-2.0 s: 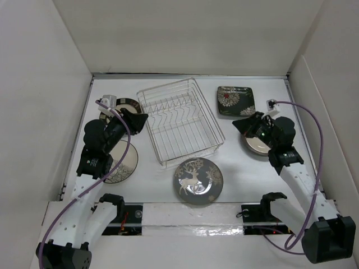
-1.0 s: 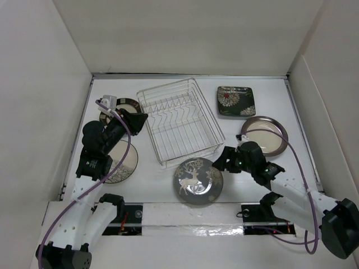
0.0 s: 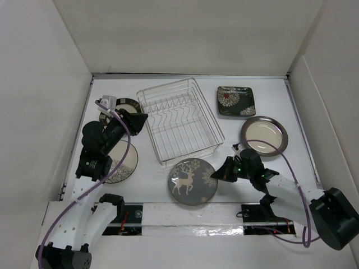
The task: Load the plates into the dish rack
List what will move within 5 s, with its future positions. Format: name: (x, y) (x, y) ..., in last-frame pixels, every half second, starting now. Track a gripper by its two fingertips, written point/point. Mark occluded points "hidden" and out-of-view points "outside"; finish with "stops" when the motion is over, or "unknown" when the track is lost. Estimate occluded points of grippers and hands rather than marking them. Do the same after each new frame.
grey reindeer plate: (193, 182) (191, 172) (188, 157) (190, 133) (192, 108) (194, 86) (197, 84) (196, 91) (196, 97) stops
robot's right gripper: (212, 177)/(212, 177) (214, 186)/(214, 186) (210, 145)/(210, 145) (228, 87)/(228, 87) (220, 76)/(220, 76) (207, 81)/(207, 81) (212, 78)/(212, 78) (206, 90)/(206, 90) (199, 90)/(208, 90) (247, 70)/(247, 70) (258, 97)/(263, 100)

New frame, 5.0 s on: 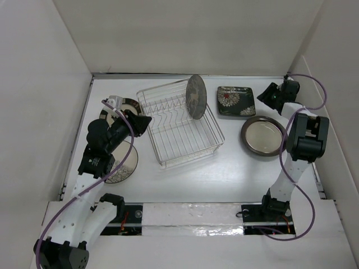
dark square floral plate: (236, 101) (236, 101) (241, 93) (246, 85) (225, 56) (200, 74) (199, 89) (196, 95) (191, 101) stops
robot's left gripper: (147, 116)/(150, 117) (147, 116)/(151, 117) (147, 116)/(151, 117) (147, 116)/(151, 117) (146, 116)/(150, 116) (144, 115)/(149, 115) (142, 116)/(149, 116) (141, 116)/(149, 116) (141, 116)/(149, 116) (138, 115)/(146, 115) (132, 112)/(134, 111)
robot's right gripper: (258, 97)/(263, 100) (250, 101)/(254, 105) (247, 103)/(247, 103) (260, 91)/(260, 91) (246, 54)/(246, 54) (215, 65)/(215, 65) (210, 76)/(210, 76) (206, 82)/(206, 82) (197, 91)/(197, 91) (188, 90)/(201, 85) (206, 97)/(206, 97)

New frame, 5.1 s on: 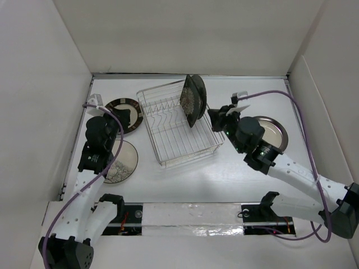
cream plate with dark striped rim: (121, 116) (121, 116) (121, 116) (121, 116) (120, 116) (118, 115) (108, 115) (99, 113) (104, 100) (123, 97) (141, 101)
robot's left gripper: (127, 110)/(128, 109) (105, 122)/(111, 113) (100, 127)/(105, 118) (101, 128)/(107, 121) (104, 127)/(108, 121) (103, 124)/(105, 121) (87, 118)/(88, 116) (81, 114)/(82, 113) (82, 99)/(84, 98) (101, 93)/(102, 92) (112, 95)/(113, 94)
robot's right gripper: (209, 108)/(209, 108) (224, 116)/(227, 115) (229, 115)/(232, 114) (229, 115)/(231, 115) (228, 115)/(231, 115) (228, 116)/(231, 115) (228, 116)/(231, 115) (228, 116)/(231, 115) (211, 121)/(219, 118) (180, 106)/(189, 101) (168, 114)/(173, 110)

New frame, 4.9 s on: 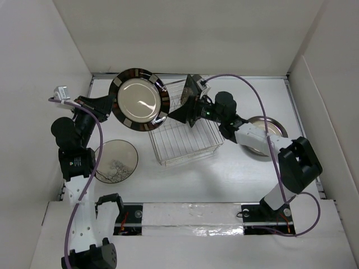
cream plate with dark striped rim: (139, 100) (146, 106) (150, 110) (170, 99) (189, 87) (186, 91) (185, 97) stops
robot's left gripper: (111, 94)/(112, 94) (118, 98)/(119, 97) (122, 105)/(124, 104) (129, 111)/(135, 110) (139, 118)/(147, 119) (142, 121)/(150, 122) (139, 121)/(148, 121) (138, 121)/(147, 121) (138, 118)/(141, 118) (130, 114)/(134, 114) (128, 114)/(134, 115)
robot's right gripper: (168, 115)/(175, 112) (167, 115)/(170, 110) (168, 113)/(168, 113) (195, 93)/(195, 93) (201, 90)/(201, 90) (197, 95)/(197, 95) (195, 103)/(195, 103) (186, 101)/(196, 102) (174, 104)/(174, 104) (141, 153)/(141, 153) (131, 169)/(139, 168)

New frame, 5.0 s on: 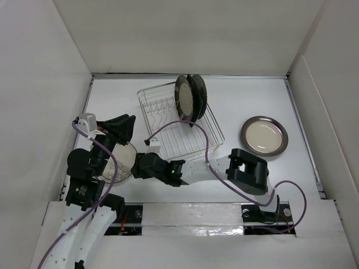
cream plate with tree pattern: (114, 161) (114, 161) (114, 161) (112, 160) (111, 159) (122, 139) (147, 103) (180, 84) (178, 93) (174, 100) (173, 103)
robot's left gripper: (128, 114)/(134, 115) (129, 117)/(135, 119) (129, 123)/(135, 125) (126, 124)/(132, 127) (125, 124)/(131, 126) (104, 121)/(110, 122) (109, 119)/(115, 120) (130, 120)/(136, 122) (136, 119)/(142, 120) stops
robot's right gripper: (131, 169)/(139, 168) (123, 176)/(130, 178) (123, 176)/(128, 178) (119, 172)/(119, 172) (128, 164)/(128, 164) (135, 149)/(135, 149) (166, 109)/(166, 109) (194, 92)/(194, 92) (193, 96)/(193, 96) (186, 103)/(186, 103) (179, 107)/(183, 107)

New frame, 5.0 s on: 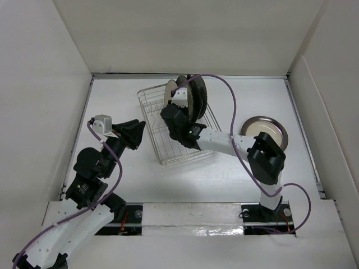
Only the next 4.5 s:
cream plate with metallic rim: (264, 136) (264, 136) (264, 136) (261, 131) (255, 126) (205, 95) (166, 76) (161, 92) (162, 95) (164, 101)
robot's right gripper: (178, 106)/(183, 106) (217, 96)/(217, 96) (282, 138)/(286, 150) (272, 142)/(275, 152) (266, 137)/(266, 137) (232, 71)/(232, 71) (181, 74)/(181, 74) (170, 84)/(170, 84) (171, 86)/(171, 86) (172, 92)/(172, 92)

